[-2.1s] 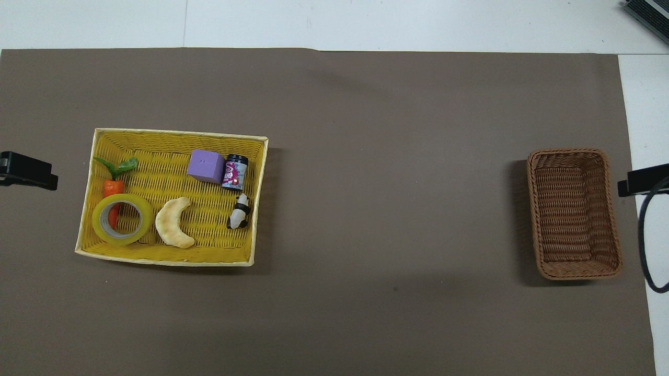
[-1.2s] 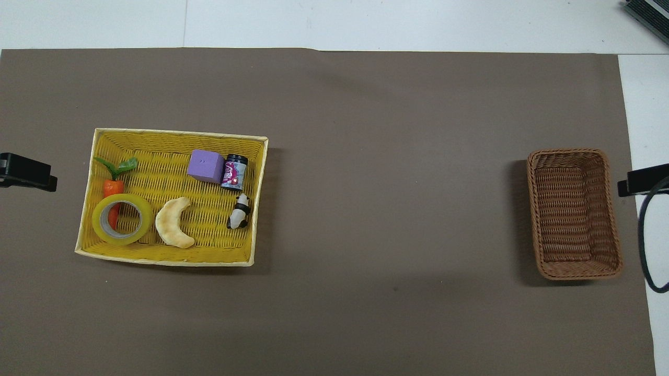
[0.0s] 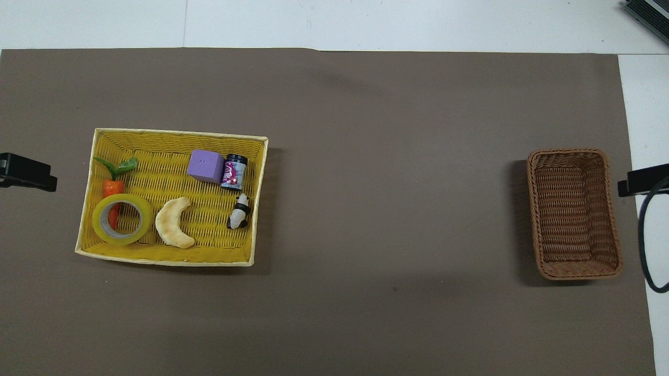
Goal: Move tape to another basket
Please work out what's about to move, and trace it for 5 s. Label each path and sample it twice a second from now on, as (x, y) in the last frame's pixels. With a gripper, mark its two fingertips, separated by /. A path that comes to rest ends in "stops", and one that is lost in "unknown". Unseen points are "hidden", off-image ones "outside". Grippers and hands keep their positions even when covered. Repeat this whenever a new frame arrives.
yellow tape roll: (122, 219) (122, 219) (122, 219) (122, 219) (122, 219) (122, 219) (122, 219) (122, 219) (126, 225) (106, 213) (116, 203)
robot's left gripper: (47, 183)/outside (47, 183)/outside (47, 183)/outside (44, 183)/outside (40, 186)/outside (70, 195)/(20, 198) (97, 213)/(57, 215) (115, 226)/(90, 227) (112, 225)/(102, 226) (83, 212)/(72, 213) (86, 209)/(74, 212)

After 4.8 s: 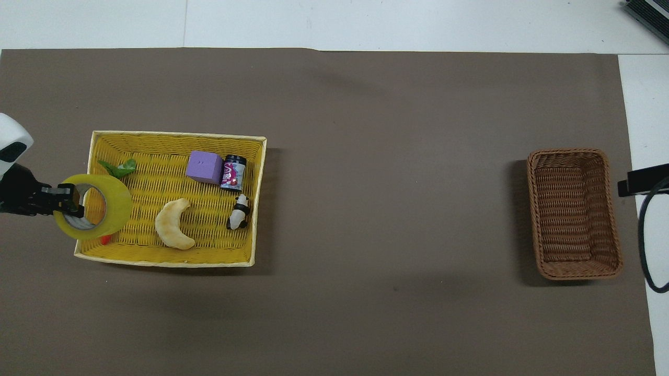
yellow tape roll: (93, 206) (162, 200) (252, 209) (317, 211) (377, 219) (406, 228) (410, 228) (411, 228) (424, 227) (487, 222) (546, 211)
robot's left gripper: (77, 210)/(65, 212) (147, 208)/(135, 212) (237, 218)/(226, 222) (303, 219)/(292, 223) (363, 226)/(353, 231) (391, 234)/(380, 239) (395, 235)/(384, 240) (402, 232)/(382, 242) (397, 212)/(354, 237) (348, 191)/(308, 220) (240, 171)/(198, 191)
robot's right gripper: outside/(625, 190) outside/(625, 190) (654, 191)/(594, 194) (568, 212)/(519, 213) (477, 228)/(439, 224) (447, 236)/(414, 235) (443, 241)/(416, 240) (435, 243)/(416, 240) (440, 234)/(430, 232) (498, 223)/(491, 223) (563, 211)/(558, 211)

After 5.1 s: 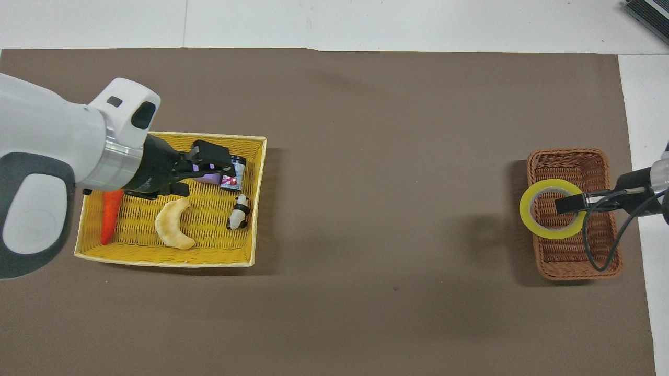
yellow tape roll: (553, 209) (569, 213) (575, 217) stops
robot's left gripper: (222, 167)/(179, 185) (107, 165)/(57, 165) (60, 168)/outside (54, 168)/outside stops
robot's right gripper: (565, 209)/(561, 209) (581, 212)/(578, 213) (585, 219)/(582, 219) (597, 215)/(576, 217) (607, 207)/(579, 210) (606, 172)/(573, 175) (592, 169)/(548, 165) (621, 187)/(572, 177) (635, 187)/(579, 176) outside/(620, 186) outside/(616, 193)

